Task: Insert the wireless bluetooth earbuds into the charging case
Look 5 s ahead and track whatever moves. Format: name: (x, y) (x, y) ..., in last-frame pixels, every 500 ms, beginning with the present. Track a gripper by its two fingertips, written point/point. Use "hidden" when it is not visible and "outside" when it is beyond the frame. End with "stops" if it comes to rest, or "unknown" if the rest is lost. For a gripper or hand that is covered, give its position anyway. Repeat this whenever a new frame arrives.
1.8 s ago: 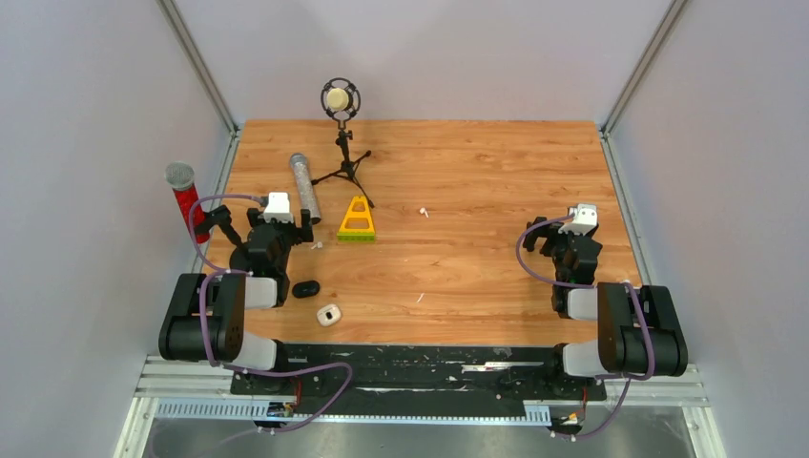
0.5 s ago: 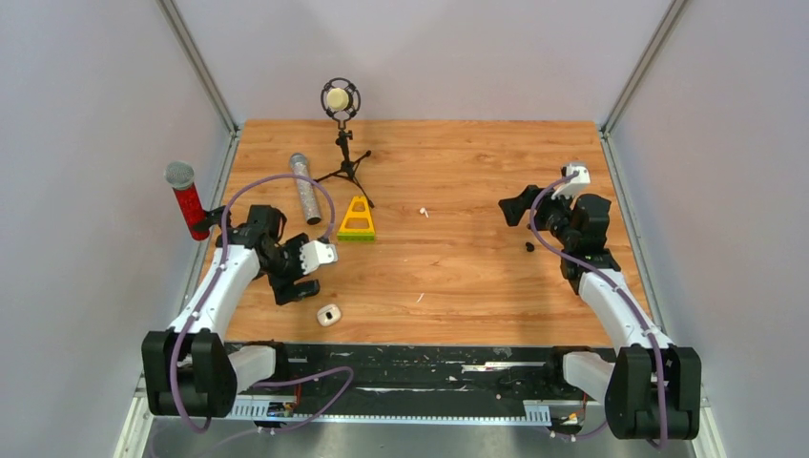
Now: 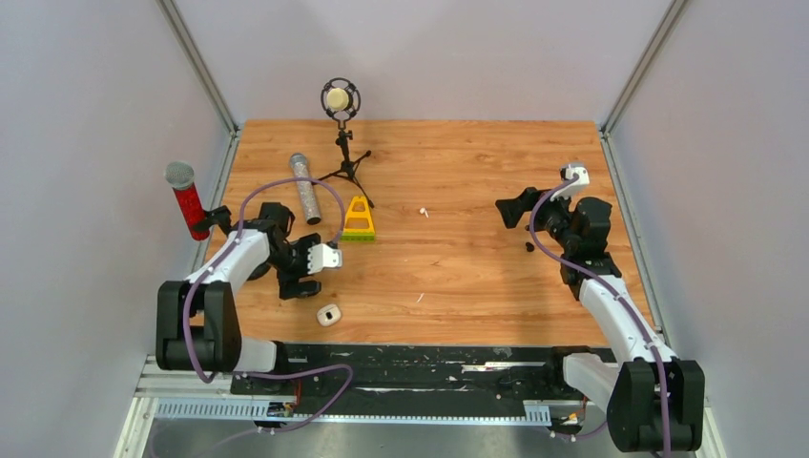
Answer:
black charging case: (306, 288) hidden hidden (362, 216) (367, 204) (369, 195) (378, 202) (398, 219) (395, 226) stops
robot's left gripper: (305, 265)/(305, 297) (307, 278)/(307, 289) (318, 229)/(319, 243) (345, 202)/(343, 218) (368, 186)/(367, 201) (374, 187)/(374, 203) (372, 183)/(373, 225) (376, 191)/(380, 227) (375, 226)/(379, 257) (385, 232)/(387, 245) (387, 235)/(388, 244)
robot's right gripper: (497, 201)/(527, 198) (496, 203)/(526, 201) (491, 192)/(517, 192) (426, 192)/(441, 185) (365, 212)/(382, 194) (361, 202)/(373, 191) (374, 197)/(378, 193) (398, 226)/(399, 217) (390, 244)/(389, 234) (387, 242)/(387, 233) (388, 249)/(386, 226)

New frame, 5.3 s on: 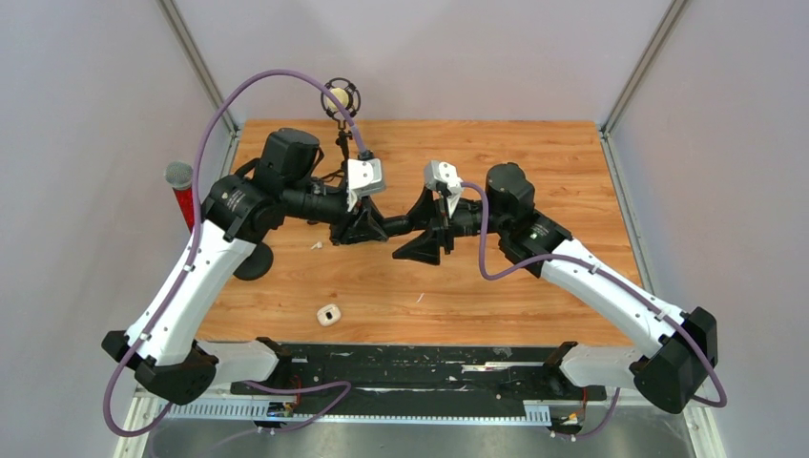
robot's left gripper: (388, 228)/(389, 238) (389, 228)/(390, 238) (388, 220)/(391, 246) (392, 217)/(396, 241) (392, 212)/(398, 233) (386, 194)/(394, 213) (367, 171)/(383, 190) (378, 183)/(388, 215) (392, 198)/(400, 234) (394, 187)/(404, 221) (389, 179)/(400, 210)
robot's right gripper: (392, 252)/(391, 230) (393, 238)/(393, 225) (393, 237)/(392, 226) (394, 242)/(393, 231) (396, 240)/(396, 229) (397, 243)/(396, 232) (401, 241)/(401, 231) stops

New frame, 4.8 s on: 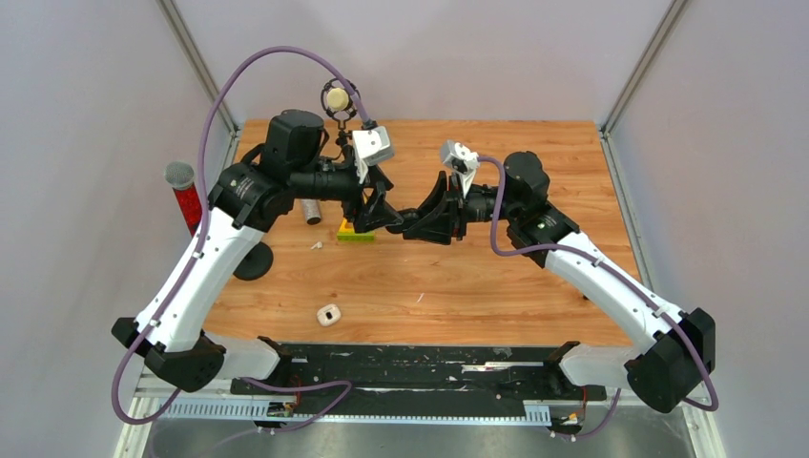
black charging case: (402, 221) (401, 221) (401, 224) (401, 226) (400, 221) (398, 216) (402, 207) (408, 195) (409, 182) (406, 176) (400, 174)
robot's left gripper: (392, 187)/(402, 218) (387, 176)/(399, 207) (390, 192)/(397, 221) (394, 210)/(397, 224) (389, 192)/(398, 217) (386, 179)/(399, 211) (359, 166)/(376, 188) (377, 187)/(382, 213) (385, 179)/(388, 208) (392, 174)/(395, 199) (393, 174)/(396, 192)
robot's right gripper: (402, 234)/(401, 225) (402, 238)/(401, 229) (401, 241)/(400, 232) (401, 242)/(400, 232) (399, 236)/(398, 227) (398, 231)/(397, 223) (401, 222)/(401, 214) (408, 211)/(408, 202) (408, 197)/(408, 186) (402, 189)/(403, 179) (396, 189)/(396, 179)

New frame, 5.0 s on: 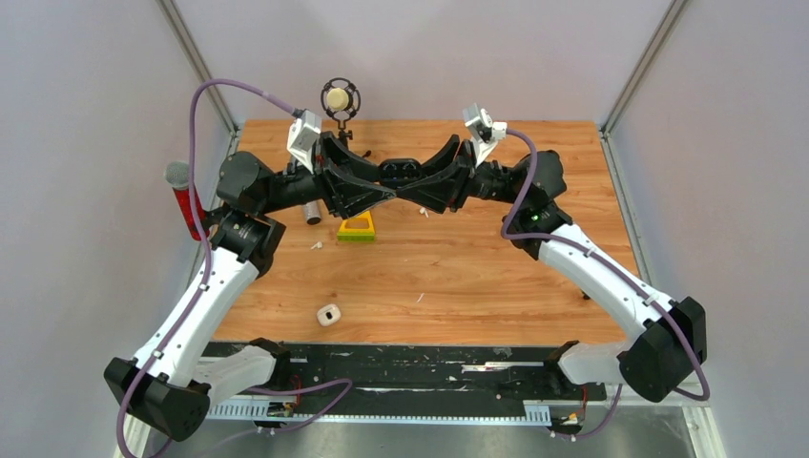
black charging case: (399, 173) (397, 177) (396, 185) (392, 188) (390, 193) (387, 205) (392, 200) (398, 190) (402, 183) stops
robot's left gripper: (393, 174)/(396, 191) (392, 173)/(396, 191) (388, 165)/(392, 183) (388, 173)/(393, 189) (385, 174)/(392, 189) (376, 155)/(385, 169) (362, 147)/(375, 162) (349, 157)/(362, 177) (374, 189)/(381, 213) (386, 185)/(392, 204) (388, 182)/(394, 197)
robot's right gripper: (396, 189)/(396, 179) (394, 187)/(394, 178) (392, 195)/(391, 186) (388, 200)/(387, 191) (387, 203)/(388, 194) (387, 221)/(386, 211) (389, 224)/(388, 215) (398, 204)/(398, 196) (399, 195)/(399, 187) stops

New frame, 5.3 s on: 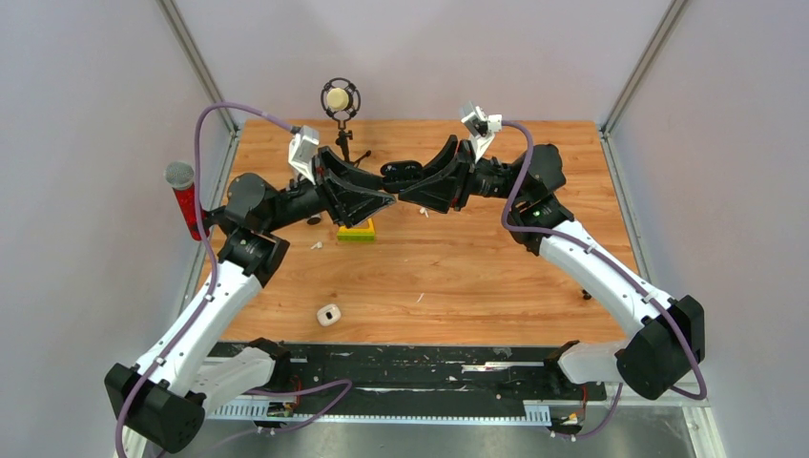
black charging case: (401, 176) (401, 176) (400, 175) (400, 174) (399, 174) (399, 175) (397, 183) (394, 199) (393, 207) stops
robot's left gripper: (390, 181)/(395, 196) (391, 179)/(395, 193) (393, 179)/(396, 188) (392, 179)/(395, 185) (393, 179)/(394, 183) (392, 180)/(393, 184) (388, 181)/(390, 185) (385, 204)/(387, 209) (385, 212)/(386, 217) stops
robot's right gripper: (399, 191)/(399, 183) (399, 191)/(399, 183) (398, 191)/(398, 182) (397, 189)/(396, 181) (396, 188)/(396, 181) (395, 189)/(394, 181) (394, 199)/(393, 179) (409, 204)/(419, 175) (402, 191)/(415, 164) (403, 200)/(412, 171) (401, 197)/(411, 170)

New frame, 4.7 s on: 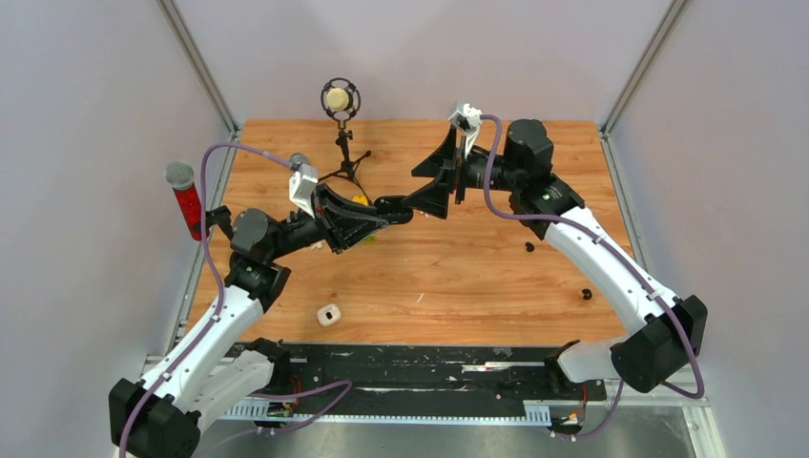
black charging case: (393, 210) (393, 211) (394, 215) (395, 220) (395, 230) (391, 233) stops
black earbud: (530, 247) (530, 247) (530, 247) (530, 247) (530, 247) (530, 247) (529, 247) (512, 251) (480, 262) (456, 275) (457, 277)
robot's left gripper: (385, 214)/(387, 219) (385, 215)/(387, 221) (385, 218)/(387, 224) (387, 223)/(389, 228) (387, 235)/(388, 241) (380, 239)/(382, 245) stops
robot's right gripper: (403, 200)/(411, 171) (401, 198)/(411, 170) (402, 206)/(408, 178) (405, 203)/(411, 175) (506, 167)/(527, 175) (532, 231)/(543, 241) (532, 242)/(542, 250) (522, 243)/(526, 246) (505, 248)/(508, 250) (452, 275)/(456, 275) (450, 274)/(458, 274)

